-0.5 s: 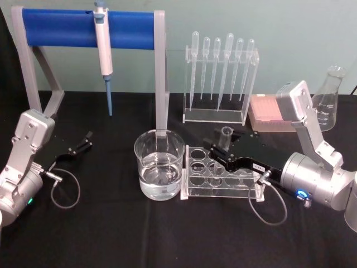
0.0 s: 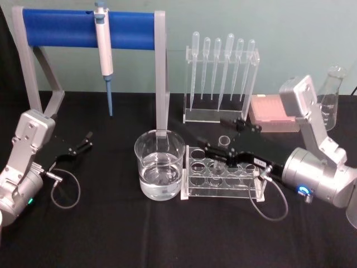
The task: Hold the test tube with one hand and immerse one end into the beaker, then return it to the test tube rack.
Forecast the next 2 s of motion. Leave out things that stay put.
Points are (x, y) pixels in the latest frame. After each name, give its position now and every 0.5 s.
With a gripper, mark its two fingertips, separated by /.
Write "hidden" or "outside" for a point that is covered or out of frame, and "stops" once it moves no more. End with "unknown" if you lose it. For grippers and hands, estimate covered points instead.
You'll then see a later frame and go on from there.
robot's right gripper: (201, 144)/(222, 124) (220, 100)/(252, 79) (270, 109)/(307, 98) (285, 124)/(323, 115) (283, 124)/(320, 116)

